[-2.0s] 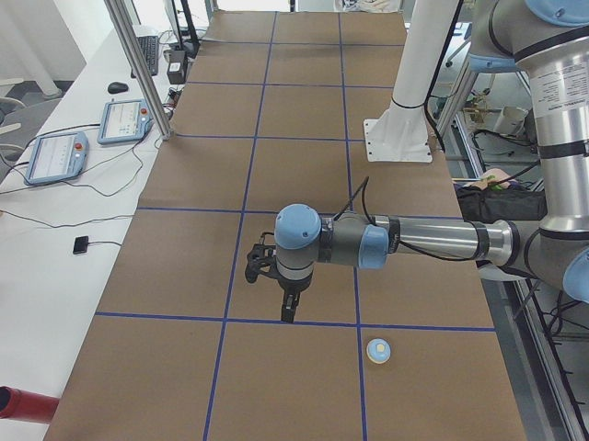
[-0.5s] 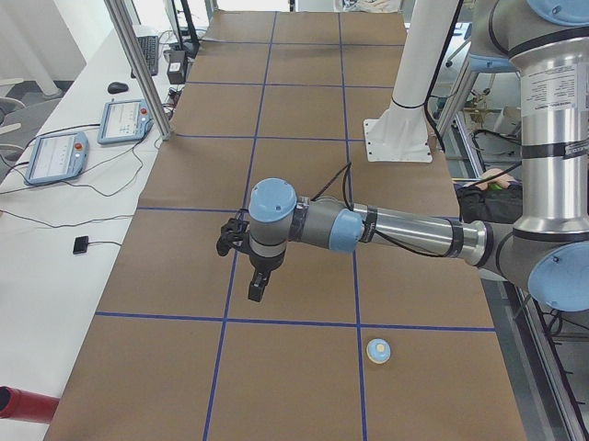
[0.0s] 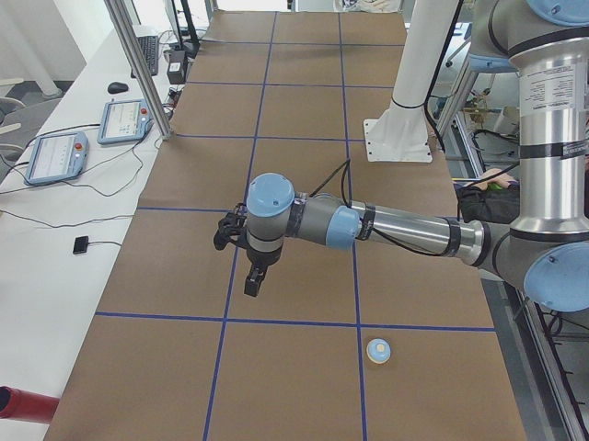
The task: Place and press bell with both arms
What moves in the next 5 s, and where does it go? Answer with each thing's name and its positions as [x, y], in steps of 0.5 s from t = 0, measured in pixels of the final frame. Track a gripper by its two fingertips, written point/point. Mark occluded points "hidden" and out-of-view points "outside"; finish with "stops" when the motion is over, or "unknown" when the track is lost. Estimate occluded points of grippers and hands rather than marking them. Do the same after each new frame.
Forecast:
small light blue bell: [378, 350] [378, 350] [378, 350] [378, 350] [378, 350] [378, 350] [378, 350] [378, 350] [378, 346] [376, 331] [375, 315]
robot's left gripper: [254, 290]/[267, 261] [267, 291]/[280, 262] [315, 320]/[325, 291] [361, 353]/[368, 323] [377, 368]/[383, 337] [372, 357]/[378, 327] [370, 362]/[376, 333] [375, 367]/[381, 338] [377, 367]/[383, 339] [379, 364]/[384, 342] [386, 347]/[391, 327]
robot's right gripper: [290, 13]/[289, 6] [288, 16]/[287, 9] [285, 29]/[284, 22] stops

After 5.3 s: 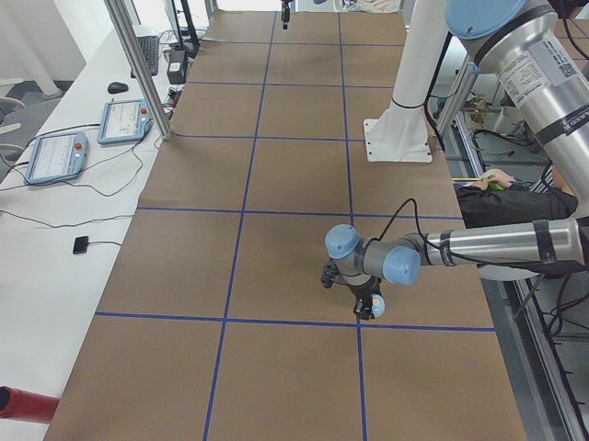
small light blue bell: [374, 305] [328, 249] [282, 194] [276, 170] [275, 151] [275, 135] stops
robot's left gripper: [375, 321]/[382, 302] [322, 264]/[330, 247] [280, 207]/[287, 194] [269, 163]/[273, 153] [271, 143]/[273, 134] [276, 142]/[278, 133] [277, 143]/[279, 134] [275, 141]/[278, 128] [256, 130]/[260, 116] [231, 145]/[239, 129] [219, 194]/[232, 175]
robot's right gripper: [286, 32]/[284, 24] [286, 32]/[285, 24] [286, 32]/[285, 24] [286, 32]/[284, 24] [286, 32]/[284, 24] [286, 32]/[284, 24] [286, 32]/[284, 24] [285, 32]/[284, 24] [279, 31]/[277, 24] [277, 36]/[273, 30] [273, 47]/[270, 40]

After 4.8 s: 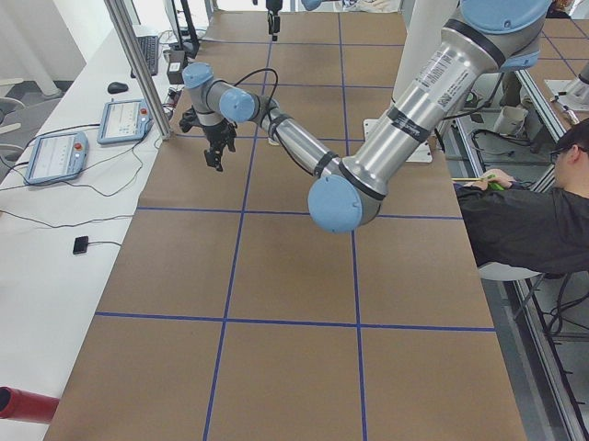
robot's left gripper: [221, 172]/[233, 154] [226, 230]/[238, 207] [258, 289]/[269, 260] [298, 313]/[304, 281] [302, 314]/[308, 282] stops
robot's right gripper: [274, 43]/[271, 37] [273, 55]/[270, 48] [275, 78]/[272, 69] [276, 104]/[274, 94] [272, 124]/[272, 120] [271, 130]/[271, 130] [273, 132]/[273, 132] [273, 133]/[273, 133] [269, 130]/[269, 130] [253, 114]/[254, 109] [239, 78]/[240, 68]

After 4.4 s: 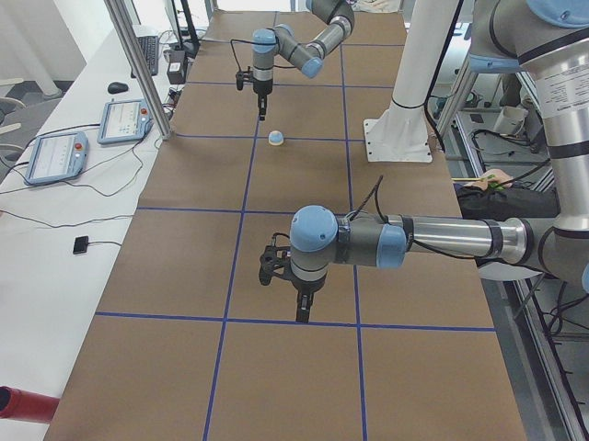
robot's left gripper: [303, 316]/[308, 284] [303, 317]/[308, 284] [303, 316]/[308, 283] [303, 316]/[308, 283] [307, 318]/[311, 284] [312, 322]/[315, 288] stops
robot's right gripper: [257, 118]/[257, 115] [241, 87]/[243, 77] [240, 41]/[238, 33] [263, 11]/[259, 5] [286, 6]/outside [296, 6]/outside stops

